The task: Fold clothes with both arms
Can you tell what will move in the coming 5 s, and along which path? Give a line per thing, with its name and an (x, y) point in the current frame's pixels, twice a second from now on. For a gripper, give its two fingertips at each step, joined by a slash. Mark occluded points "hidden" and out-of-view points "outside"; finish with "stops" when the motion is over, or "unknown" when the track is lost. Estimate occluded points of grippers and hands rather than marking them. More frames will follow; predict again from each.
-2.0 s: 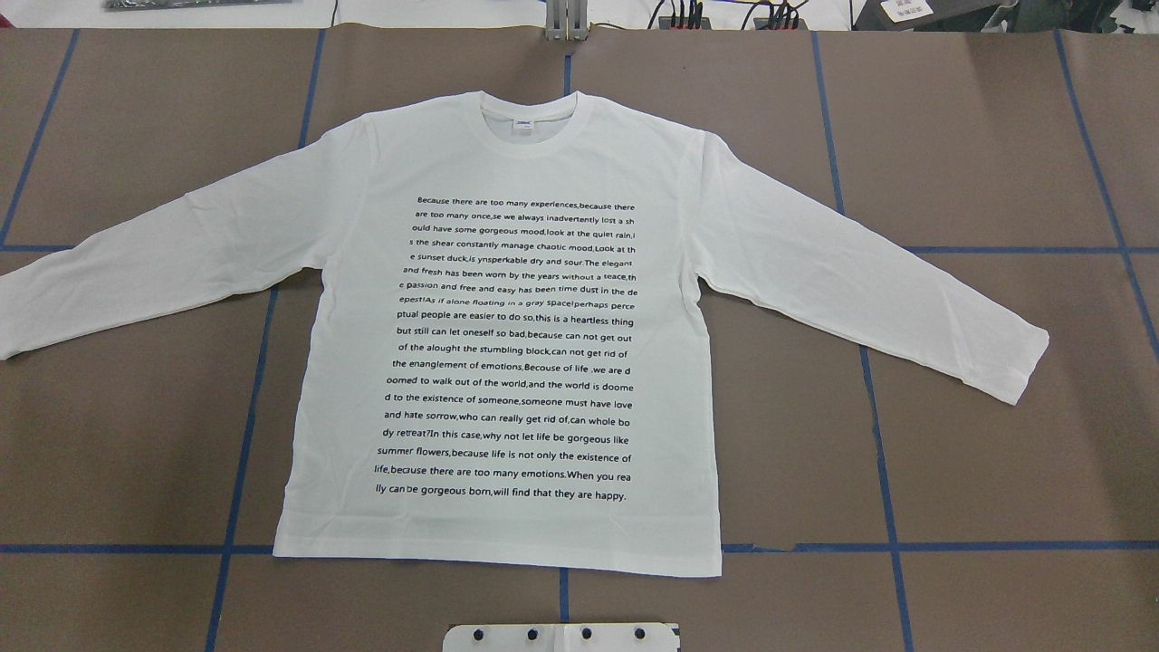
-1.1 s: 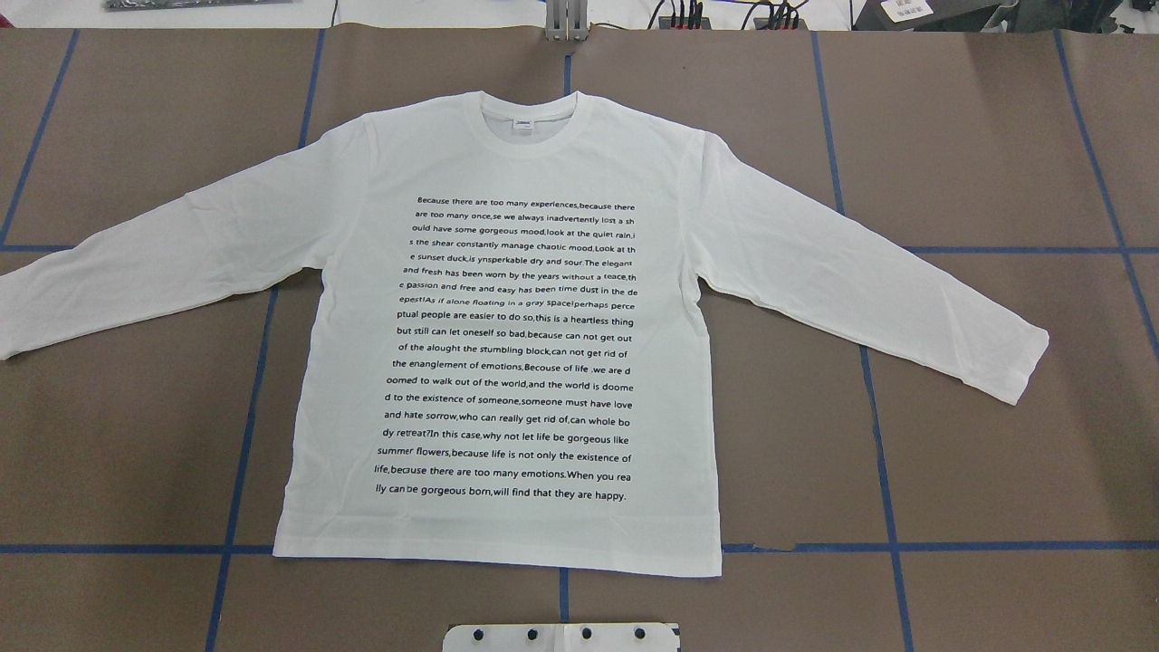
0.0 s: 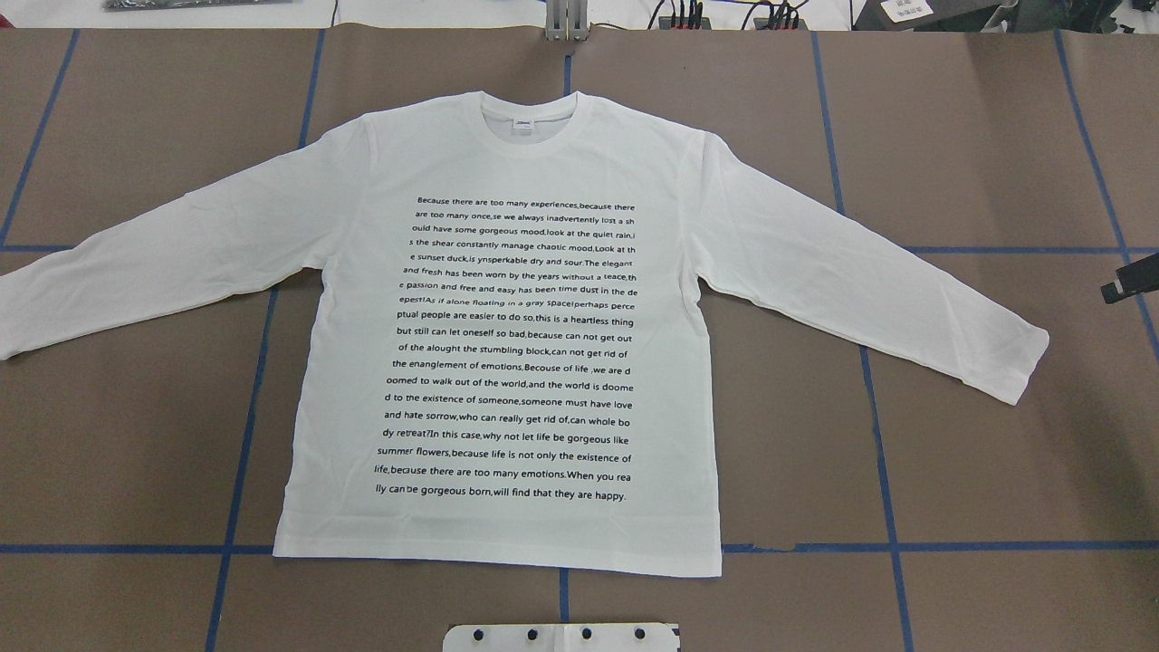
robot's right gripper: (1105, 296)/outside (1039, 318)/(1101, 315) (1004, 327)/(1064, 325) (1008, 336)/(1068, 334) (1017, 346)/(1078, 346) (1015, 353)/(1074, 352) (1015, 354)/(1058, 353) (1017, 347)/(1030, 347) (1015, 328)/(1017, 328) (919, 261)/(920, 261) (708, 140)/(710, 140)

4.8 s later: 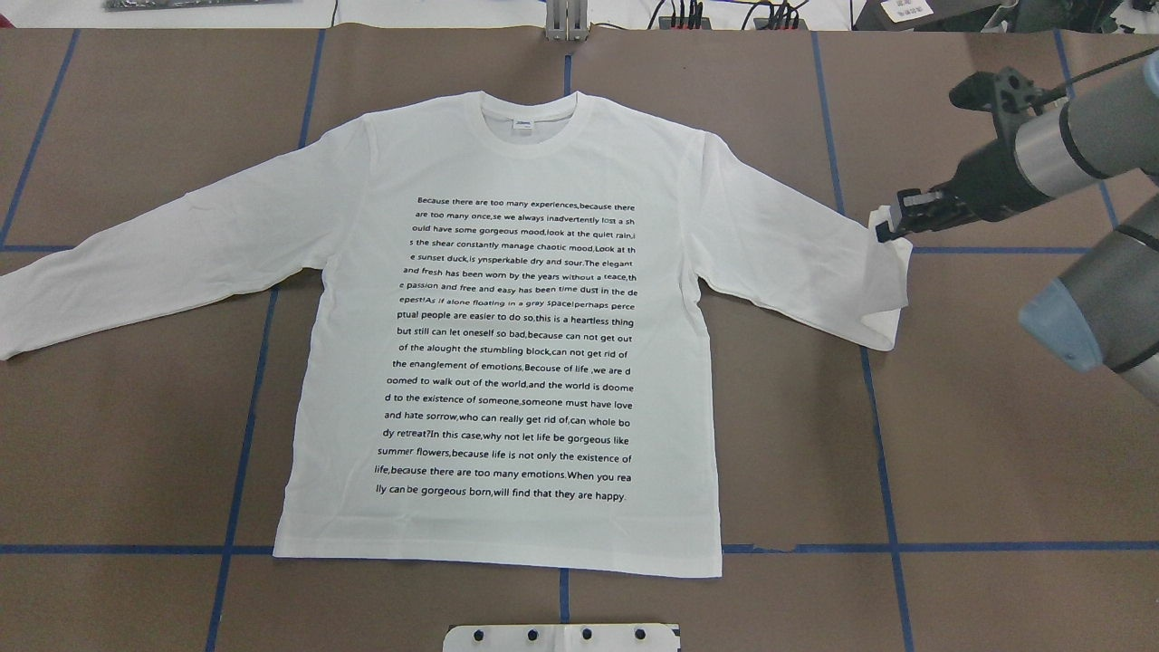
white long-sleeve printed shirt: (494, 324) (478, 327) (464, 330) stops
robot's left gripper: outside outside outside outside outside outside outside outside outside outside outside/(7, 308)
robot's right gripper: (818, 198)/(819, 198) (567, 90)/(569, 90) (395, 157)/(396, 157) (384, 201)/(386, 201) (329, 199)/(345, 199) (288, 191)/(362, 193) (360, 159)/(439, 169) (547, 144)/(622, 144) (668, 160)/(741, 157) (697, 171)/(769, 168) (747, 173)/(818, 167)

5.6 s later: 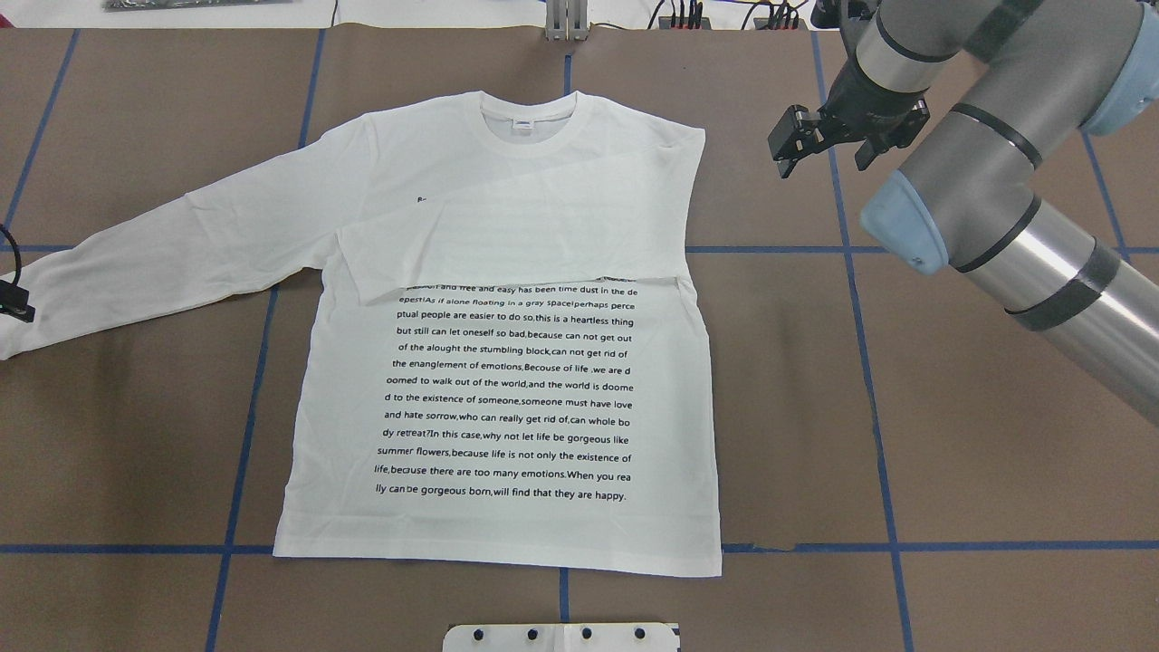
white long-sleeve printed shirt: (464, 330) (464, 330) (464, 330) (462, 330) (460, 331) (459, 331) (466, 331) (481, 331) (491, 334) (497, 337) (503, 341)
robot's left gripper: outside/(26, 318) outside/(29, 324) outside/(25, 326) outside/(22, 327) (14, 332)/(18, 332) (31, 320)/(33, 320) (103, 247)/(106, 247) (235, 129)/(238, 129) (407, 65)/(410, 64) (509, 125)/(512, 124) (532, 161)/(535, 160)
robot's right gripper: (783, 173)/(854, 165) (783, 172)/(854, 164) (788, 170)/(861, 162) (796, 164)/(869, 156) (799, 162)/(872, 155) (804, 164)/(877, 157) (831, 179)/(904, 173) (870, 199)/(943, 194) (912, 228)/(984, 221) (919, 234)/(991, 227) (919, 235)/(992, 229)

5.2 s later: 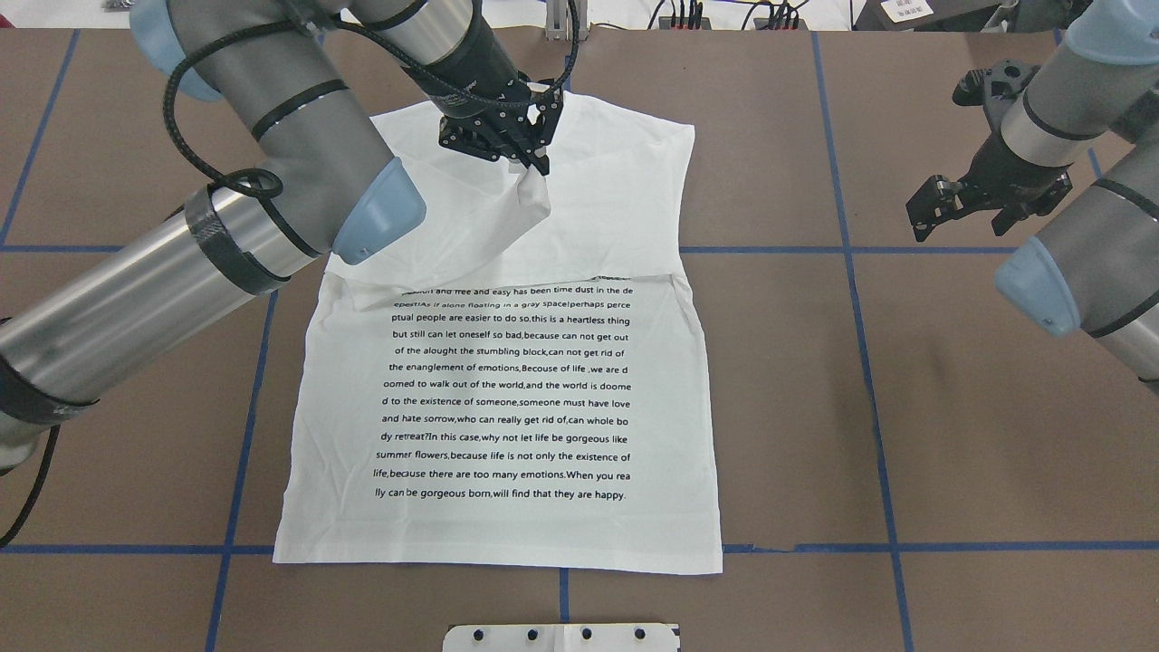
robot's left gripper: (542, 172)/(545, 171) (582, 218)/(585, 218) (605, 261)/(608, 261) (623, 285)/(653, 280) (585, 287)/(652, 276) (512, 283)/(579, 272) (390, 302)/(462, 300) (271, 340)/(345, 345) (243, 353)/(318, 359) stops
robot's right gripper: (919, 236)/(991, 230) (913, 235)/(984, 230) (910, 237)/(980, 232) (904, 233)/(974, 228) (890, 231)/(957, 225) (836, 266)/(904, 266) (768, 363)/(838, 370) (717, 467)/(788, 478) (700, 531)/(773, 539) (692, 558)/(759, 564) (683, 564)/(737, 568)

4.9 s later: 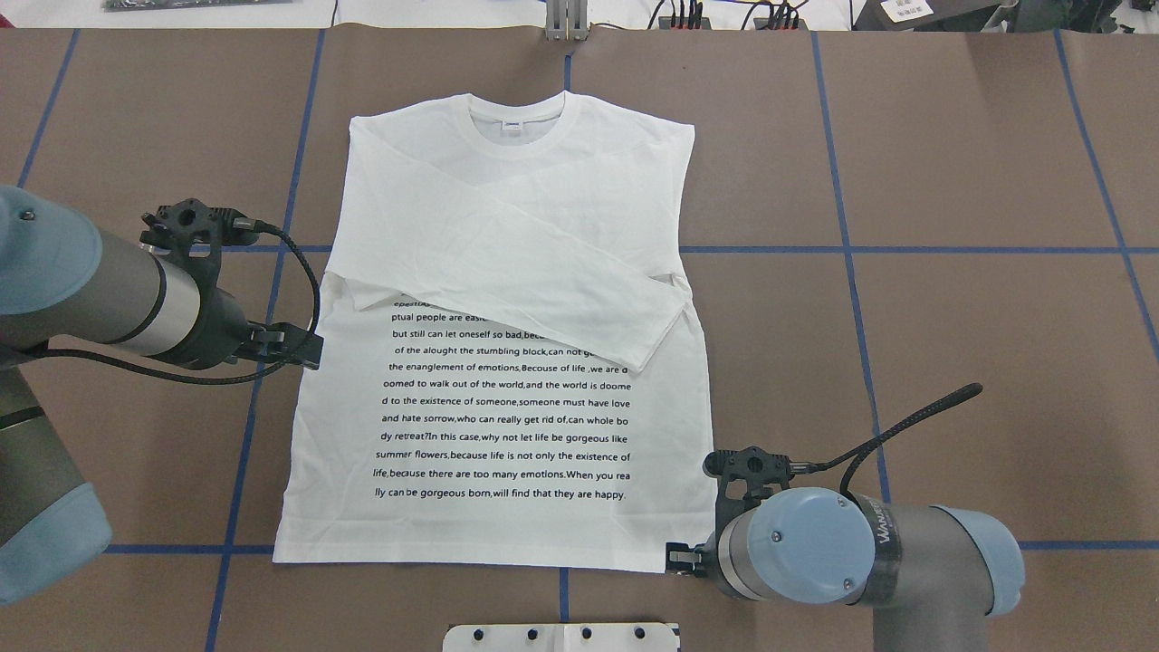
robot's left gripper: (240, 355)/(315, 360) (240, 355)/(315, 361) (241, 355)/(316, 361) (242, 355)/(317, 361) (239, 356)/(314, 362) (206, 390)/(280, 389) (244, 478)/(316, 466) (249, 514)/(315, 500) (251, 547)/(309, 535) (263, 562)/(313, 550) (264, 562)/(311, 551)
robot's right gripper: (685, 564)/(741, 568) (688, 562)/(726, 565) (703, 563)/(709, 563) (698, 562)/(716, 563) (704, 562)/(706, 562) (699, 552)/(701, 552) (698, 545)/(701, 545) (698, 541)/(700, 541) stops

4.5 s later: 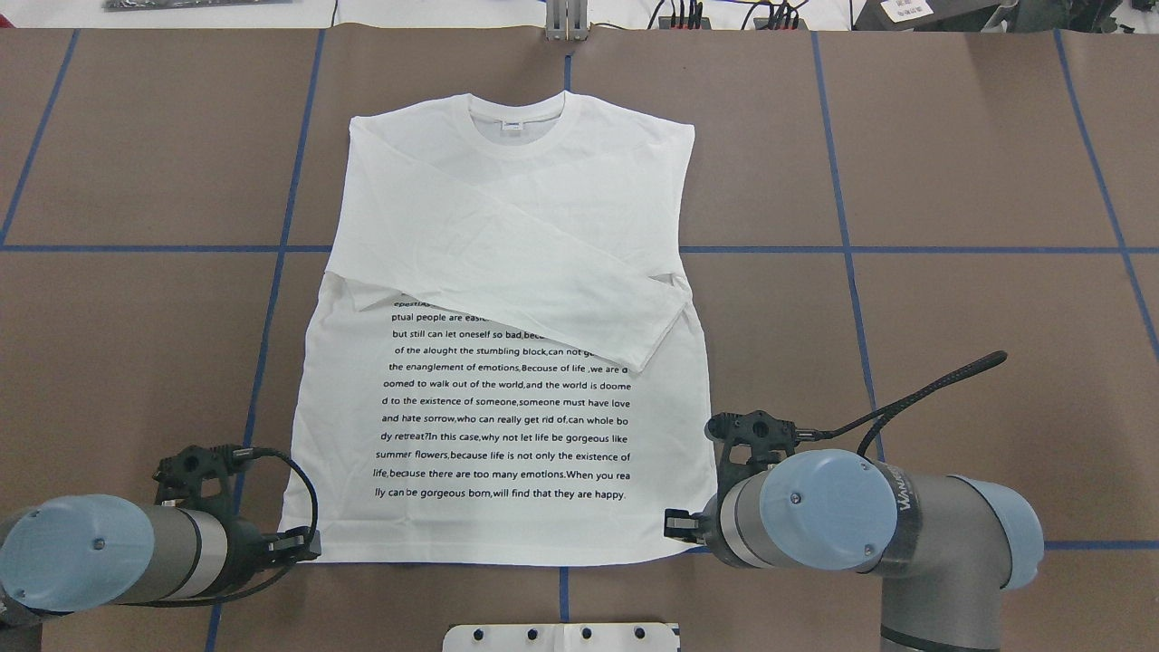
white long-sleeve printed shirt: (505, 342) (505, 342) (505, 342) (505, 342) (506, 342) (507, 342) (511, 344) (531, 351) (549, 384) (559, 447) (551, 437)
robot's left gripper: (263, 562)/(313, 550) (264, 562)/(311, 551) (264, 561)/(309, 551) (269, 561)/(306, 552) (281, 560)/(303, 555) (293, 557)/(295, 557) (315, 560)/(318, 559) (326, 568)/(328, 567) (329, 608)/(331, 607) outside outside
robot's right gripper: (700, 535)/(702, 535) (701, 533)/(703, 533) (702, 533)/(704, 533) (703, 532)/(705, 532) (704, 532)/(707, 532) (705, 530)/(707, 531) (724, 504)/(726, 505) (791, 500)/(794, 500) (823, 562)/(825, 562) (848, 623)/(851, 624) (822, 523)/(825, 524)

